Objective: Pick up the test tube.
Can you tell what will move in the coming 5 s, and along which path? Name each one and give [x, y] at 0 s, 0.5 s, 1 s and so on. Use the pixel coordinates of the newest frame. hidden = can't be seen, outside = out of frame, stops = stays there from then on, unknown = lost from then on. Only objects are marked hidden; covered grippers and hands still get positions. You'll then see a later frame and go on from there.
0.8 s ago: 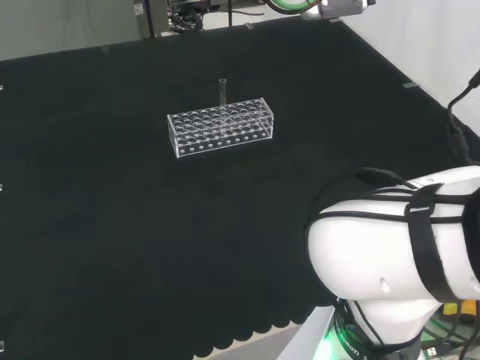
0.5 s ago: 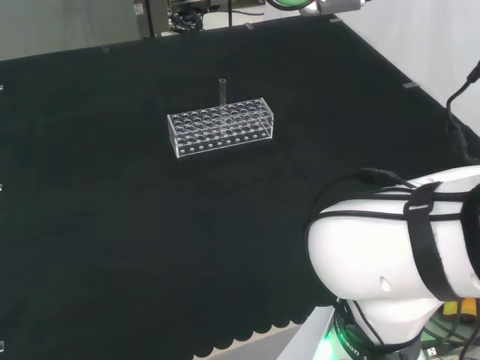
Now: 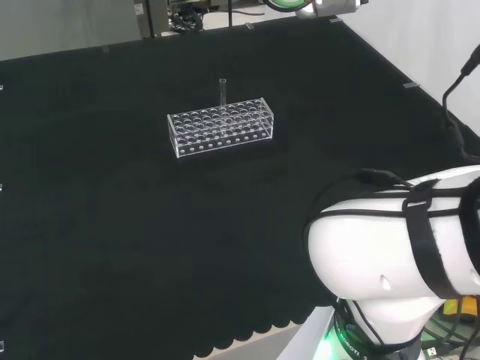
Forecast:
robot's hand: outside outside outside outside outside outside [217, 35] [219, 54] [221, 70] [223, 80] [223, 86]

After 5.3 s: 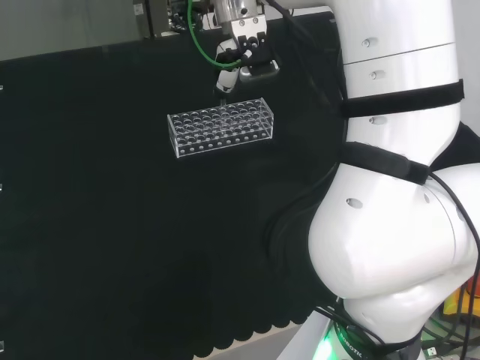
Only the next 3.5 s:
clear glass test tube: [223, 103] [223, 103] [223, 103] [222, 101] [222, 99] [221, 97] [222, 92] [221, 82]
robot's hand: [222, 87] [222, 87] [225, 89] [224, 89] [215, 86] [223, 83] [224, 79] [223, 69]

